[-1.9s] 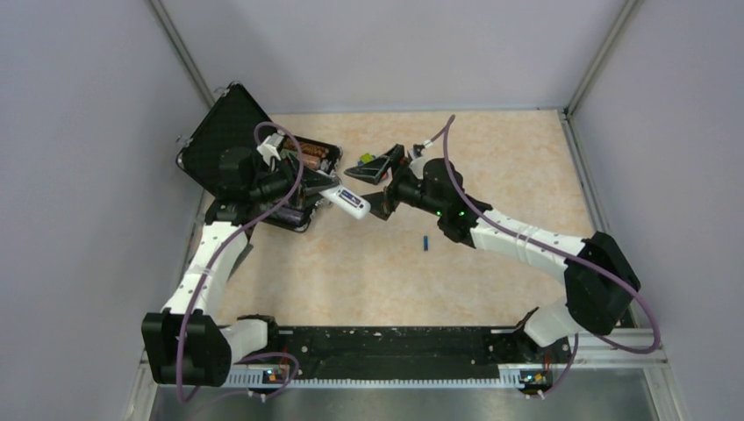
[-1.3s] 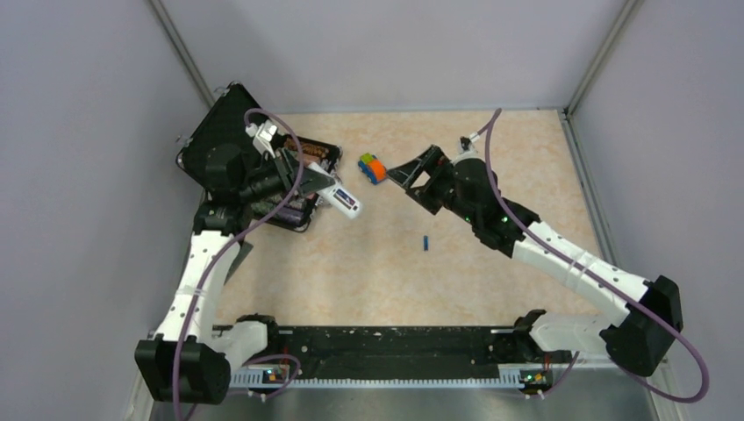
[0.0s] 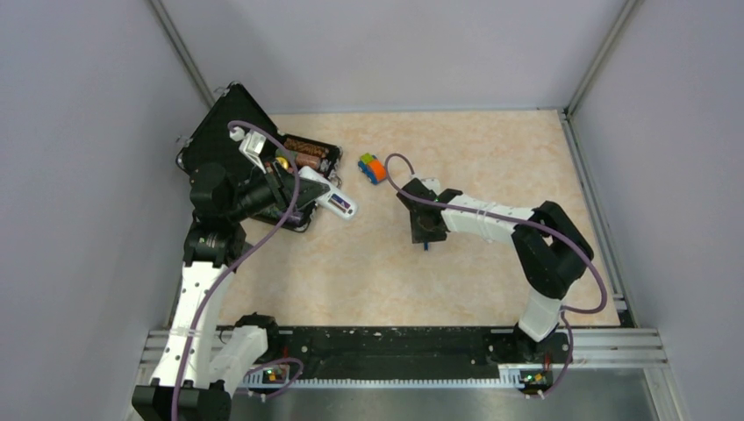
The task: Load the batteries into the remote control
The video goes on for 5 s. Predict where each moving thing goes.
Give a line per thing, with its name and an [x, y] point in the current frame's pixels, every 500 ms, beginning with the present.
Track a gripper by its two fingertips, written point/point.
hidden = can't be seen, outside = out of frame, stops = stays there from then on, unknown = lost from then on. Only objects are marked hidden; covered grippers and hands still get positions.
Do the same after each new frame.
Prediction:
blue battery: [425, 243] [427, 244] [430, 244] [439, 244] [444, 253] [443, 250] [443, 250] [443, 250] hidden hidden hidden
robot's right gripper: [421, 240]/[432, 239] [427, 242]/[431, 242] [435, 242]/[436, 243] [443, 244]/[444, 245] [445, 247]/[449, 257] [440, 215]/[456, 226] [435, 234]/[447, 216] [444, 256]/[448, 235] [443, 258]/[445, 241] [439, 251]/[440, 245] [427, 233]/[427, 232]

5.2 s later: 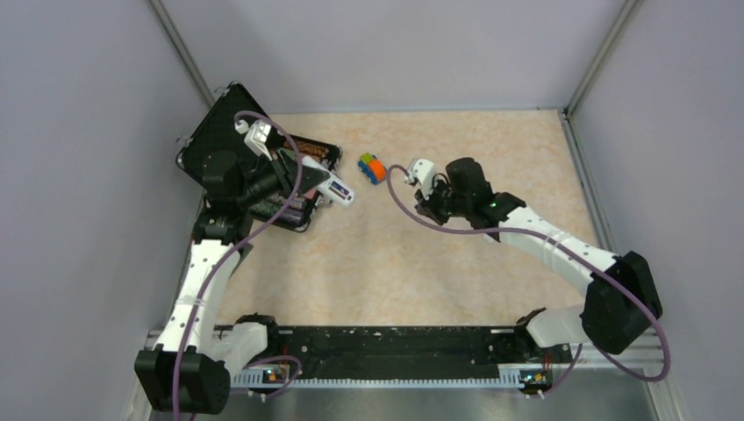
white remote control: [332, 186] [356, 197] [370, 205] [371, 208] [372, 212] [372, 214] [372, 214] [373, 211] [372, 210] [371, 214] [371, 219]
blue battery: hidden [403, 178] [375, 205] [374, 209] stops
robot's left gripper: [324, 173]/[327, 173] [347, 183]/[350, 181] [368, 189]/[369, 188] [370, 193]/[371, 193] [370, 197]/[371, 196] [370, 198]/[371, 197] [370, 198]/[371, 197] [370, 196]/[371, 195] [370, 197]/[370, 195] [369, 201]/[370, 199] [367, 203]/[369, 202]
robot's right gripper: [419, 209]/[419, 209] [402, 175]/[402, 174] [374, 205]/[375, 204] [372, 206]/[373, 206] [371, 208]/[372, 207] [370, 211]/[370, 211] [371, 213]/[372, 212] [374, 214]/[375, 213] [373, 216]/[375, 214] [373, 219]/[375, 218] [372, 212]/[373, 211]

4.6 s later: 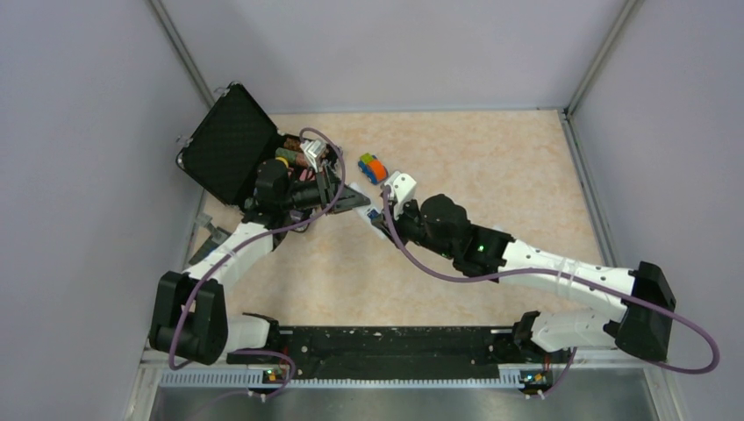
white remote control: [371, 215] [371, 221] [367, 225] [363, 229] [358, 232] [350, 223] [340, 214] [338, 210] [338, 208] [342, 209] [370, 219]
blue battery: [373, 215] [378, 211] [402, 228] [426, 245] [448, 261] [448, 261] hidden hidden hidden hidden [401, 206]
robot's left gripper: [368, 202]/[370, 200] [366, 205]/[368, 203] [359, 212]/[362, 212] [357, 216]/[359, 216] [354, 217]/[357, 218] [344, 210]/[347, 209] [334, 202]/[337, 201] [333, 199]/[336, 198] [332, 195]/[335, 194] [333, 194]/[336, 192] [359, 199]/[361, 197]
robot's right gripper: [373, 219]/[374, 218] [379, 207]/[380, 206] [447, 233]/[448, 234] [452, 260]/[453, 262] [448, 242]/[462, 252] [447, 241]/[457, 230] [448, 268]/[450, 254] [449, 270]/[449, 257] [446, 256]/[446, 256] [428, 235]/[428, 235] [404, 193]/[404, 193]

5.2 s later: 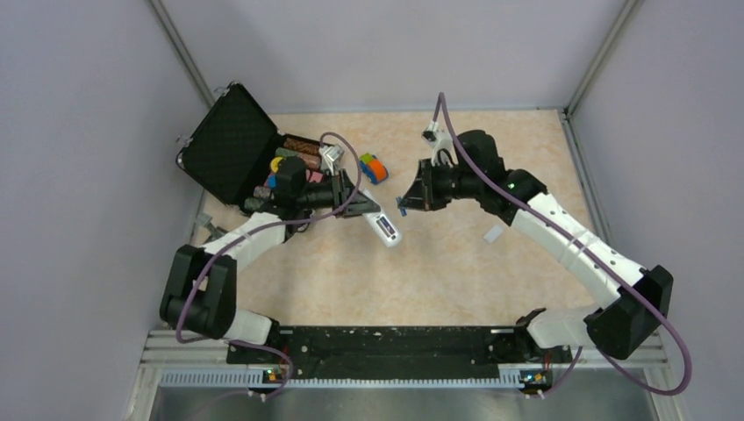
white remote control: [382, 224] [392, 234] [395, 241] [395, 241] [396, 239] [396, 238] [401, 220] [403, 208] [405, 198] stops
blue battery: [401, 206] [398, 238] [400, 246] [401, 246] [402, 245] [402, 243] [408, 223] [411, 209] [413, 199] stops
robot's left gripper: [378, 209]/[379, 207] [394, 224]/[396, 221] [397, 229]/[399, 226] [398, 228]/[400, 225] [398, 227]/[400, 224] [399, 226]/[400, 222] [403, 211]/[404, 207] [404, 184]/[404, 180] stops
robot's right gripper: [400, 204]/[400, 204] [396, 241]/[396, 241] [399, 246]/[400, 246] [399, 246]/[400, 246] [396, 242]/[400, 242] [393, 234]/[406, 233] [405, 221]/[412, 221] [425, 196]/[428, 197] [425, 191]/[426, 191] [422, 191]/[425, 193] [421, 198]/[424, 199]

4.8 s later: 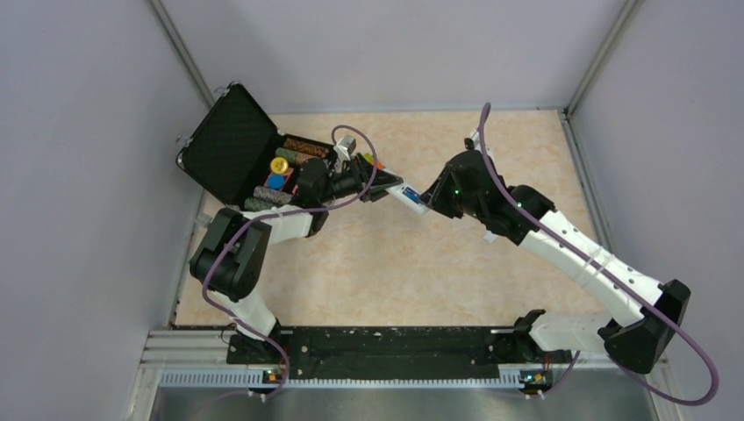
white remote control: [405, 194] [404, 194] [403, 195] [402, 195] [400, 195] [399, 198] [401, 198] [400, 201] [396, 210] [393, 219] [390, 217]
blue battery: [413, 195] [412, 195] [411, 196] [409, 197] [407, 197] [406, 200] [408, 200] [406, 204] [401, 214] [396, 223] [395, 222]
robot's left gripper: [402, 184]/[403, 179] [402, 184]/[403, 180] [402, 184]/[402, 180] [399, 184]/[399, 180] [398, 182]/[398, 179] [398, 186]/[399, 185] [399, 184]/[401, 183] [396, 186]/[399, 186] [395, 198]/[396, 200] stops
robot's right gripper: [421, 197]/[424, 198] [421, 198]/[422, 199] [418, 200]/[418, 200] [414, 202]/[414, 202] [411, 204]/[411, 204] [408, 205]/[414, 210] [413, 200]/[419, 207] [418, 195]/[434, 199] [402, 214]/[412, 205] [392, 227]/[395, 222] [392, 226]/[393, 224]

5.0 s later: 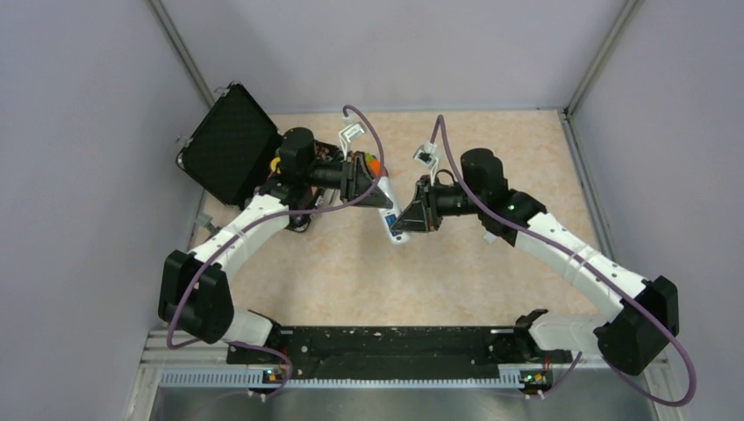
white remote control: [391, 217] [388, 215] [360, 207] [358, 206] [357, 206] [357, 205] [357, 205] [357, 202] [360, 194] [379, 177] [385, 172]
blue battery: [395, 222] [393, 220] [365, 211] [364, 209] [363, 209] [363, 208] [363, 208] [364, 206] [367, 195] [386, 177] [392, 171]
white battery cover: [493, 235] [493, 235] [493, 235] hidden [493, 235] [493, 235] hidden [492, 241] [452, 200] [406, 156] [392, 157]
robot's left gripper: [394, 201]/[393, 203] [389, 198]/[389, 199] [357, 193]/[359, 192] [353, 192]/[355, 191] [352, 192]/[354, 190] [352, 190]/[354, 189] [352, 190]/[354, 189] [352, 189]/[354, 188] [353, 180]/[355, 178] [370, 164]/[371, 160] [376, 156]/[376, 151]
robot's right gripper: [392, 226]/[393, 224] [388, 222]/[402, 211] [459, 207]/[477, 214] [471, 240]/[488, 238] [475, 240]/[489, 236] [473, 239]/[483, 238] [472, 241]/[484, 241] [480, 242]/[480, 241] [444, 198]/[444, 198] [402, 145]/[402, 146] [388, 147]/[388, 148]

